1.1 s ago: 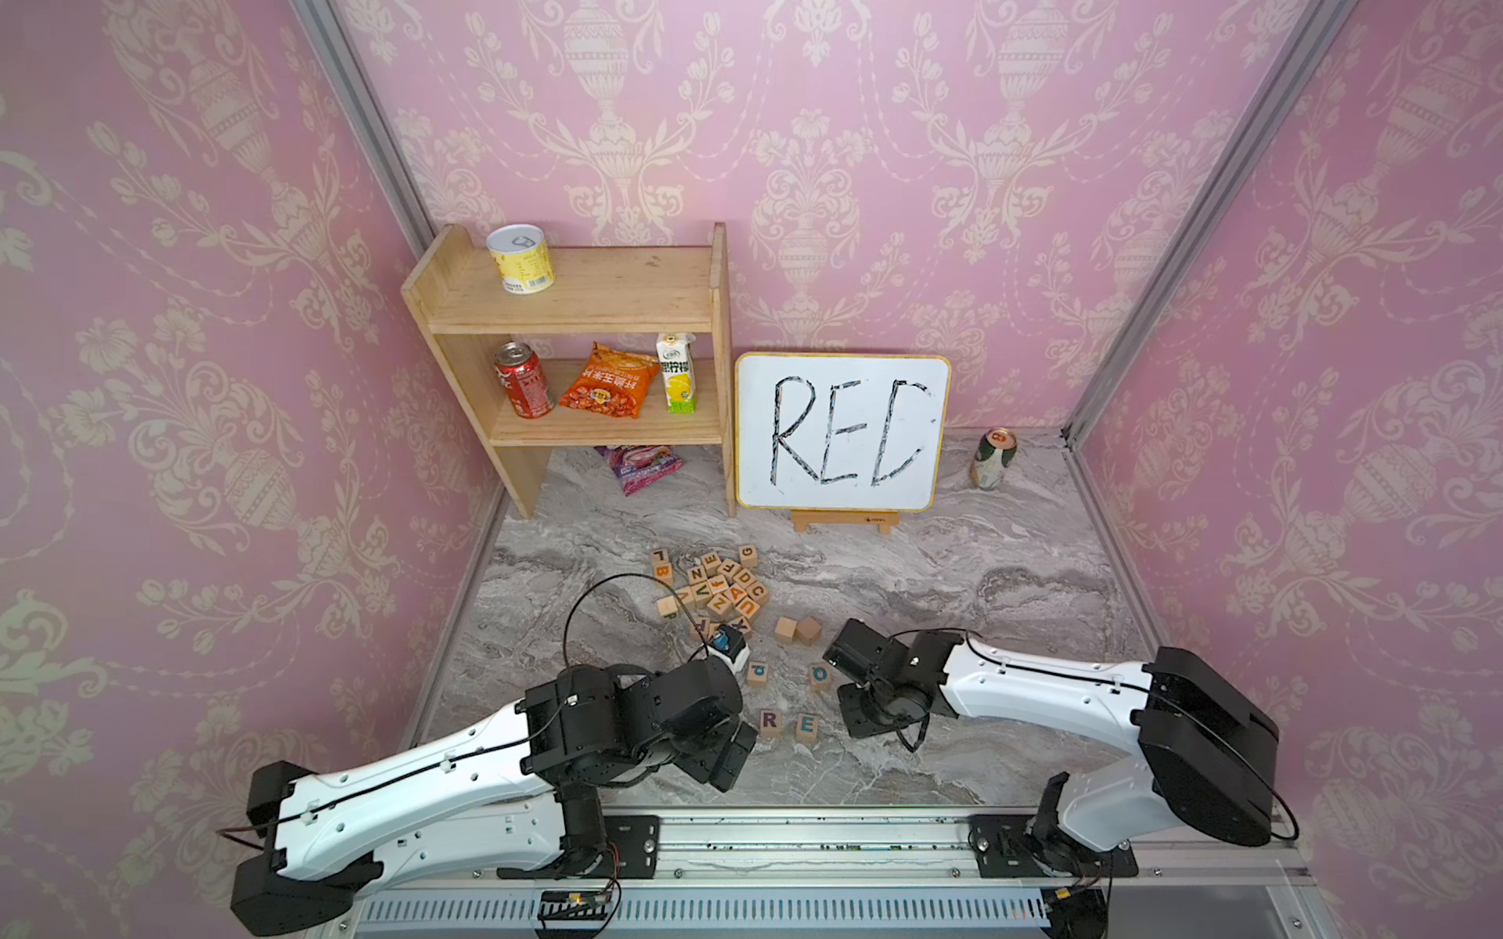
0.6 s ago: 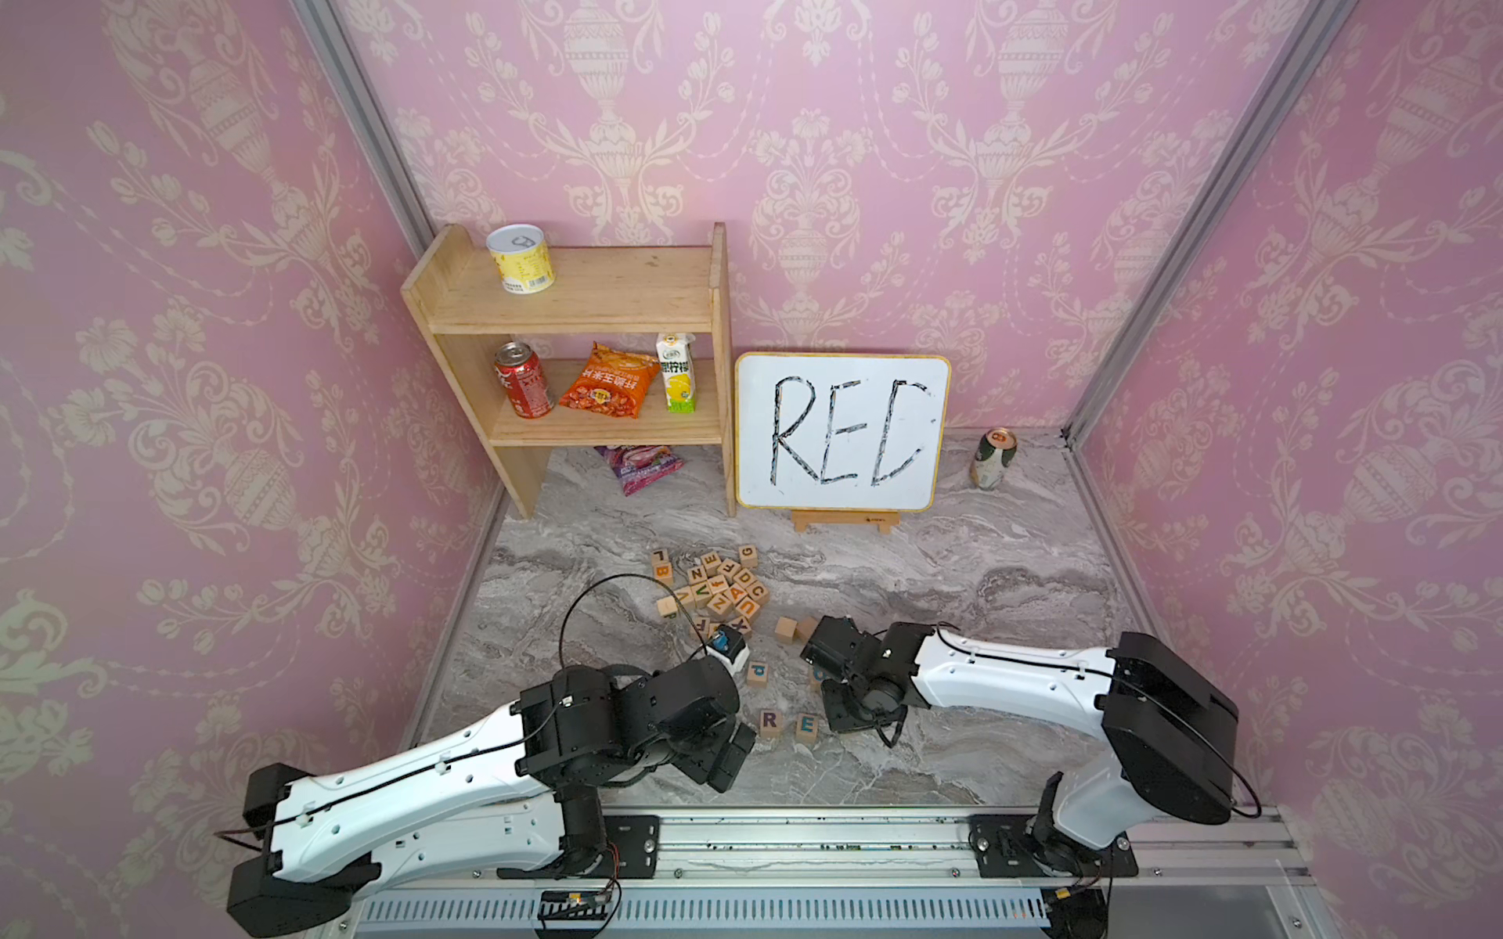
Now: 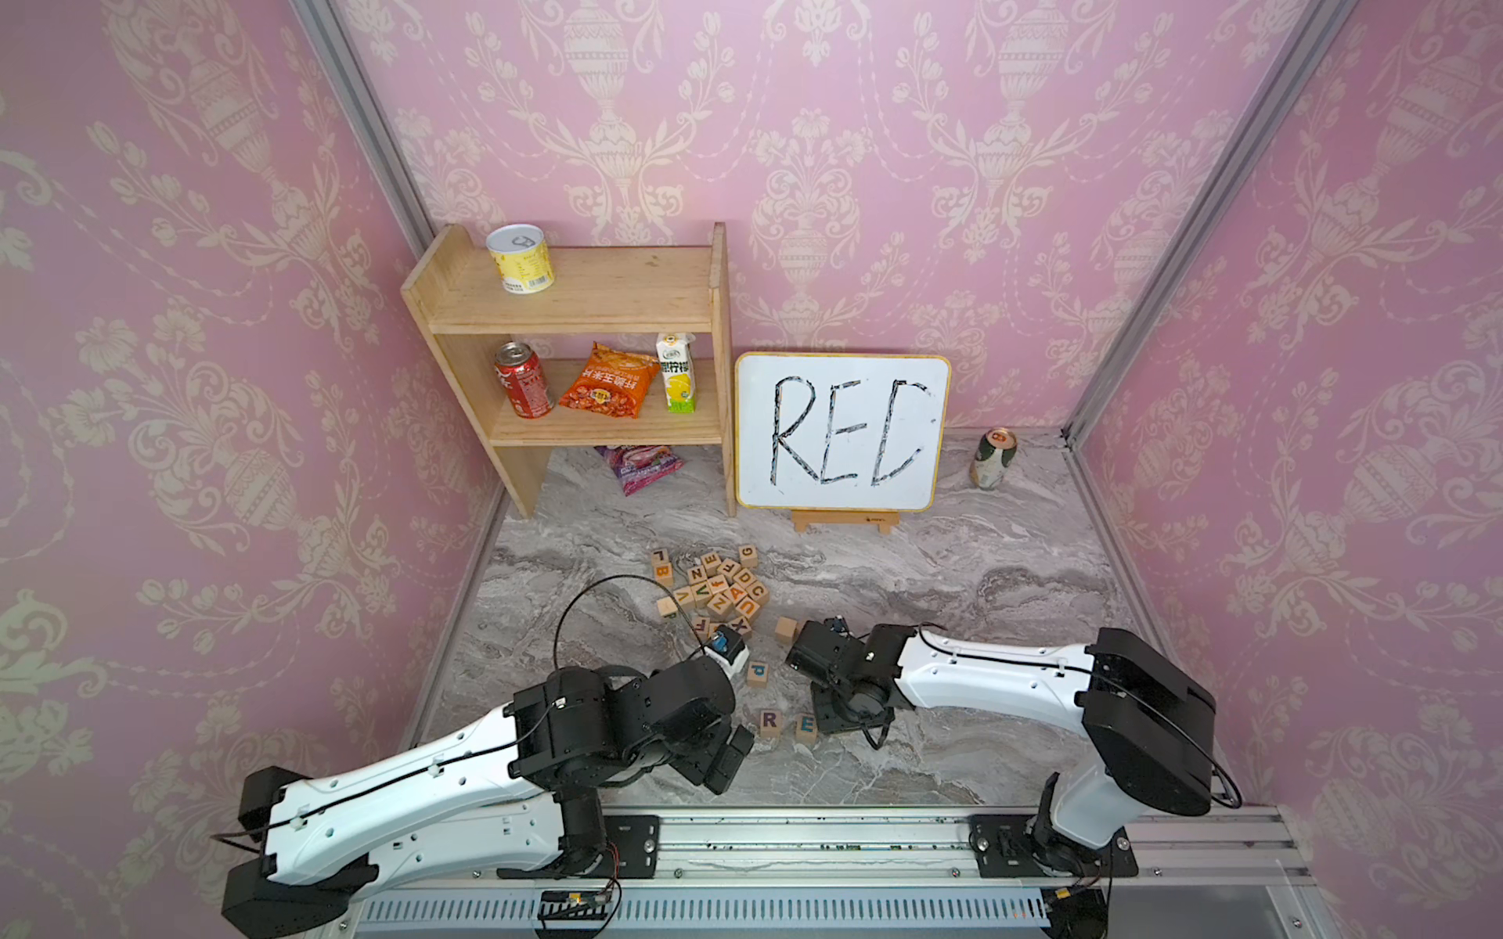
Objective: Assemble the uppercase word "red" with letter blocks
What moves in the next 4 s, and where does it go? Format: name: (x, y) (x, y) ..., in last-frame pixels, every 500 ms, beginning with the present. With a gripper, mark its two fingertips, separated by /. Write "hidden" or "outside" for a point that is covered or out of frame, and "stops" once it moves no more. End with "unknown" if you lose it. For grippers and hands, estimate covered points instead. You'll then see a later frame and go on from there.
robot's left gripper: (693, 706)/(750, 748) (693, 706)/(750, 748) (693, 704)/(750, 745) (675, 647)/(740, 667) (650, 596)/(716, 605) (581, 596)/(641, 585) (563, 577)/(620, 565) (567, 572)/(624, 562) (583, 567)/(640, 565)
robot's right gripper: (825, 717)/(850, 714) (814, 719)/(856, 713) (816, 716)/(861, 708) (821, 682)/(883, 670) (889, 621)/(950, 615) (960, 569)/(1019, 576) (968, 553)/(1024, 561) (955, 560)/(1011, 563) (954, 556)/(1011, 557)

